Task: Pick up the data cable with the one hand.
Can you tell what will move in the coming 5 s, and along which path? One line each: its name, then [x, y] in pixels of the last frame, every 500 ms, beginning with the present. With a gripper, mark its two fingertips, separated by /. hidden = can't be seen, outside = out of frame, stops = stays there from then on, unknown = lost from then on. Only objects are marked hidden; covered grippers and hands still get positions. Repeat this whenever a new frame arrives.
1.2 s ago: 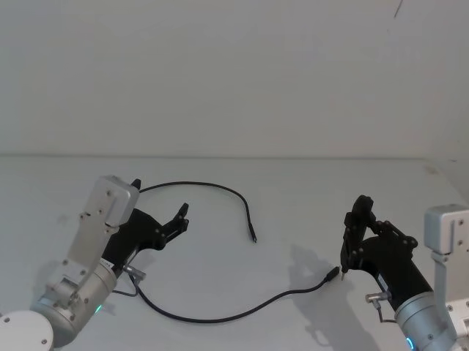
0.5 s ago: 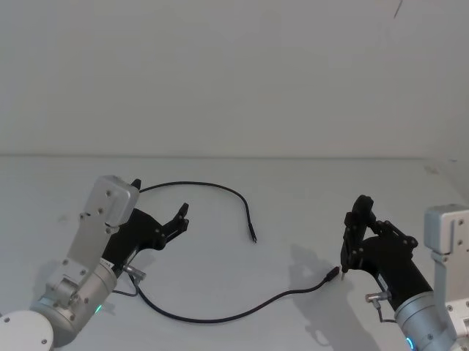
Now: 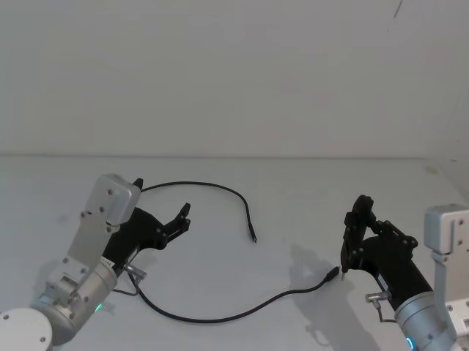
black data cable: [207, 252] [207, 252] [207, 252] [207, 252] [207, 252] [207, 252] [207, 252] [206, 251] [205, 248] [204, 246] [201, 241]
black screwdriver: [350, 241] [350, 241] [350, 241] [350, 241] [350, 241] [350, 241] [350, 241] [350, 241] [351, 233] [351, 223] [352, 204]
robot's left gripper: [144, 178]/[189, 204] [166, 178]/[208, 209] [204, 193]/[240, 229] [236, 227]/[266, 265] [249, 251]/[278, 287] [262, 262]/[292, 297] [268, 270]/[293, 300] [276, 279]/[287, 293] [278, 285]/[280, 287] [278, 282]/[280, 284] [276, 266]/[278, 269]
robot's right gripper: [351, 213]/[366, 210] [351, 213]/[366, 210] [351, 213]/[366, 210] [351, 213]/[366, 210] [351, 213]/[366, 210] [351, 213]/[366, 210] [351, 213]/[366, 210] [351, 213]/[366, 210] [351, 213]/[366, 210] [352, 203]/[367, 201] [353, 174]/[368, 171]

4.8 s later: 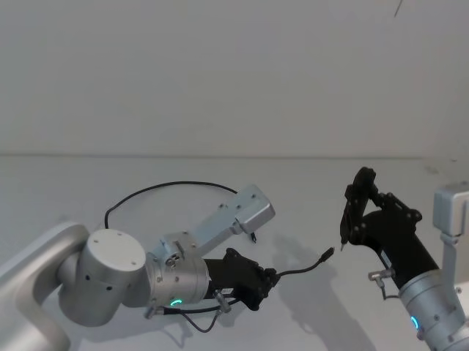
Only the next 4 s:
black data cable: [202, 244] [200, 235] [199, 230] stops
black screwdriver: [351, 212] [355, 193] [360, 178] [363, 160] [367, 151] [372, 145] [364, 148] [358, 151] [358, 152]
robot's left gripper: [277, 274]/[279, 276] [272, 251]/[274, 254] [269, 238]/[270, 242] [268, 235]/[269, 238] stops
robot's right gripper: [352, 184]/[367, 181] [355, 165]/[371, 162] [360, 149]/[376, 145] [364, 133]/[381, 129] [370, 127]/[386, 123] [375, 120]/[392, 116] [368, 122]/[384, 118] [363, 123]/[379, 120] [363, 123]/[379, 120]

